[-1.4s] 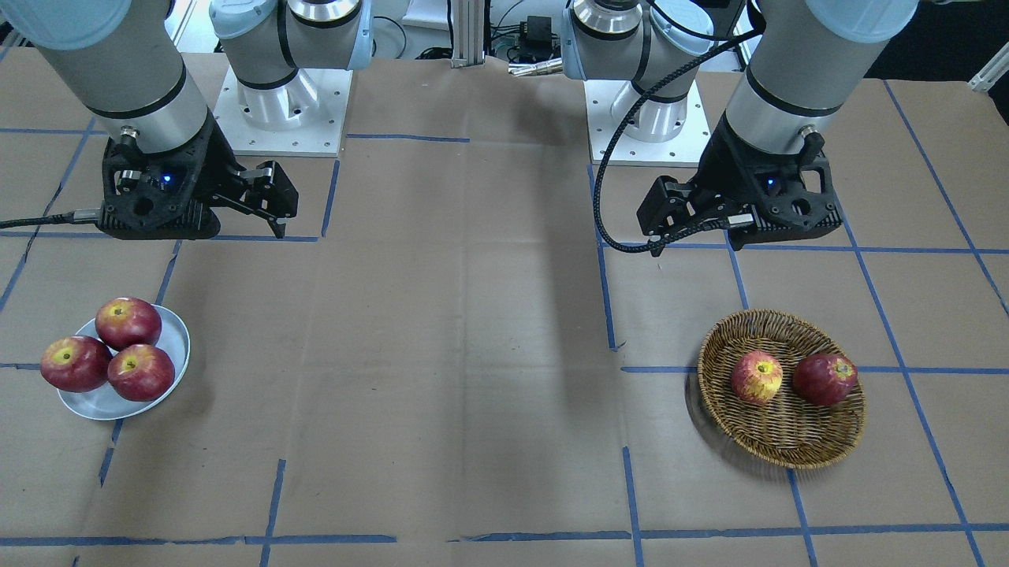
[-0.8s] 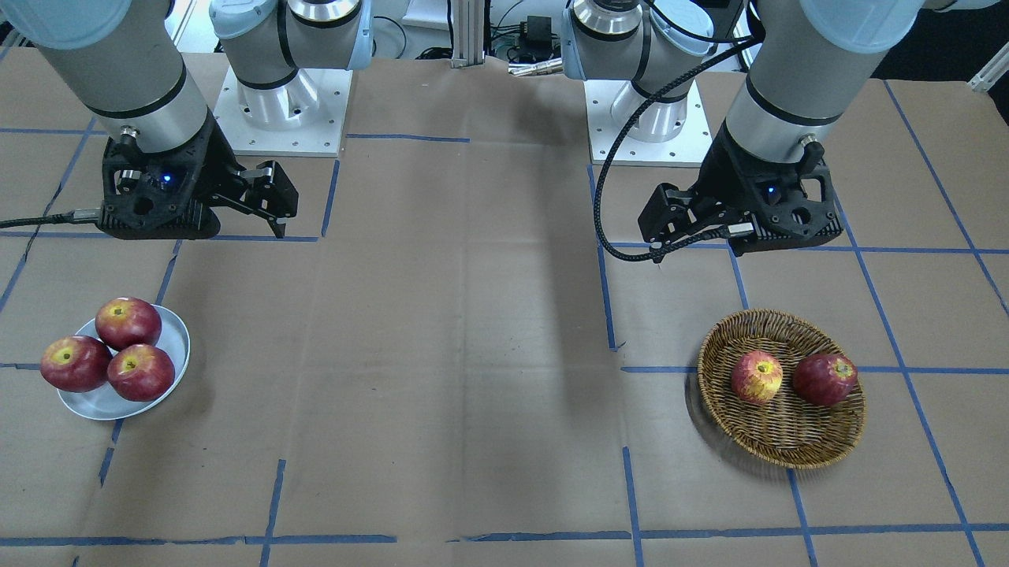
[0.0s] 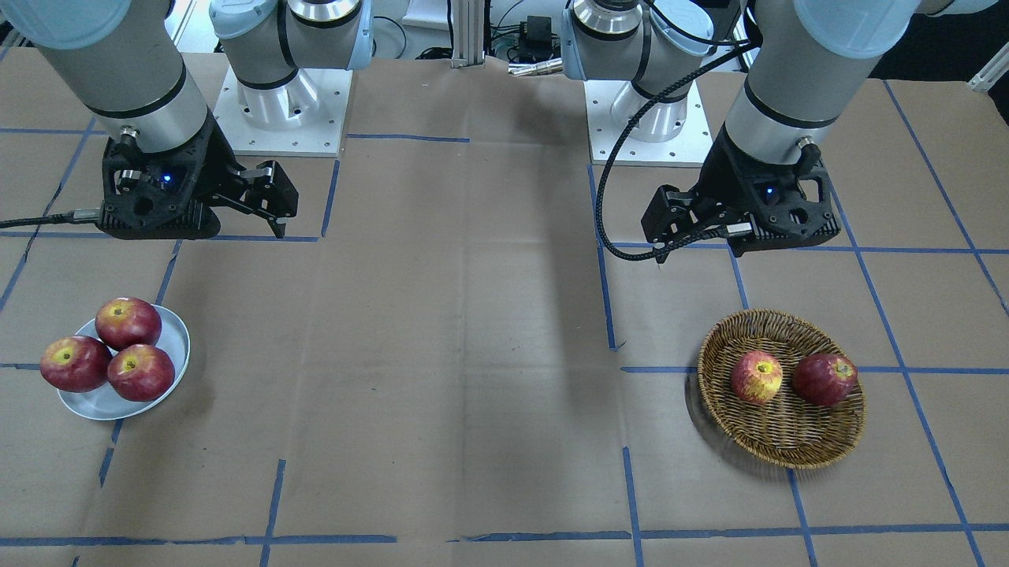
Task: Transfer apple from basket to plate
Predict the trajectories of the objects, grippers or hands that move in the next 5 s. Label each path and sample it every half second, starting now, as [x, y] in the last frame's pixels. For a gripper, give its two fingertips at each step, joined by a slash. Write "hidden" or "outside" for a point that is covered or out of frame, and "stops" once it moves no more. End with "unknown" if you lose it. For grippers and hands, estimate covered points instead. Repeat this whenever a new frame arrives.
red-yellow apple: [757, 376] [757, 376] [757, 376] [757, 376] [757, 376] [756, 376] [735, 373] [716, 370] hidden hidden hidden
robot's left gripper: [730, 252]/[659, 257] [736, 268]/[666, 272] [792, 328]/[726, 321] [794, 389]/[732, 381] [788, 394]/[731, 385] [779, 390]/[724, 382] [771, 393]/[740, 390] [709, 375]/[675, 376] [561, 371]/[529, 374] [491, 385]/[459, 388] [483, 380]/[451, 383]

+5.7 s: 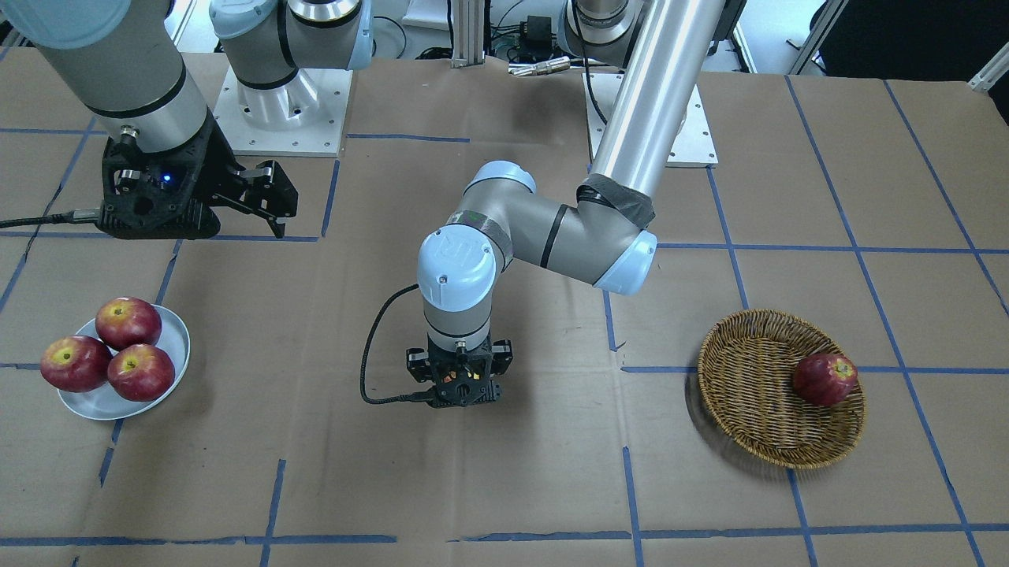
red-yellow apple: hidden hidden [460, 375] [460, 375] [460, 375] [460, 375] [460, 375] [460, 375] [460, 375] [415, 366] [312, 347]
robot's left gripper: [485, 376]/[437, 381] [506, 367]/[445, 373] [638, 326]/[567, 323] [713, 261]/[633, 258] [743, 237]/[660, 238] [737, 233]/[657, 234] [729, 238]/[653, 239] [700, 238]/[626, 232] [697, 230]/[623, 224] [691, 221]/[618, 214] [692, 216]/[619, 210]
robot's right gripper: [279, 228]/[199, 229] [277, 228]/[197, 229] [272, 228]/[190, 228] [295, 247]/[212, 244] [415, 294]/[337, 288] [474, 333]/[404, 330] [490, 359]/[426, 357] [485, 374]/[426, 372] [484, 376]/[430, 374] [477, 384]/[443, 383] [433, 378]/[397, 378]

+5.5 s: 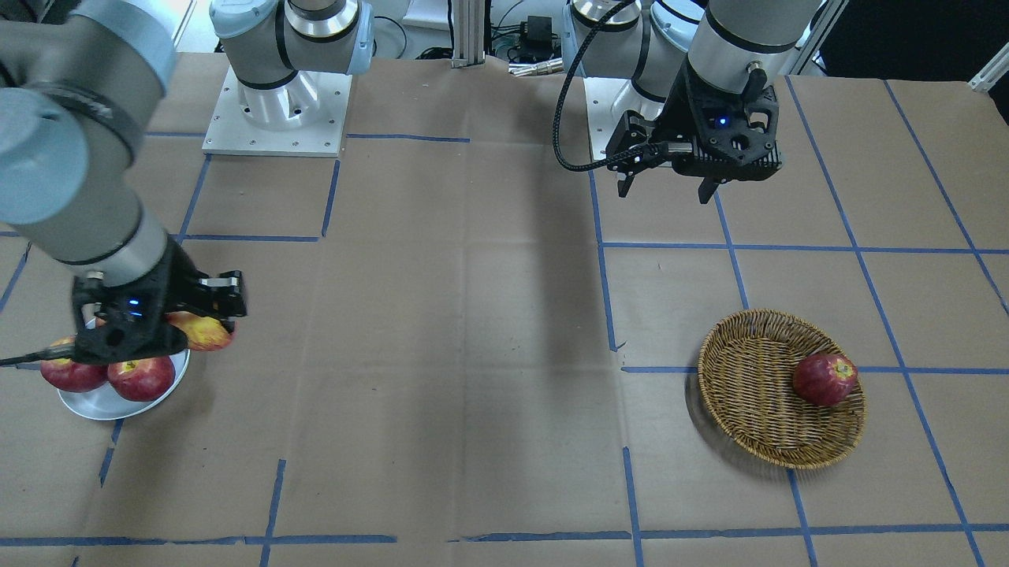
red-yellow apple: [202, 326] [162, 329] [123, 332] [84, 335] [89, 334] stops
robot's left gripper: [697, 199]/[624, 193] [706, 196]/[632, 189] [723, 201]/[651, 197] stops
robot's right gripper: [242, 324]/[199, 330] [122, 305]/[81, 315] [102, 338]/[61, 348] [106, 338]/[67, 347] [113, 331]/[73, 340] [105, 329]/[32, 345] [83, 324]/[1, 343] [124, 275]/[37, 289] [243, 221]/[159, 228] [275, 191]/[194, 197] [275, 189]/[194, 195]

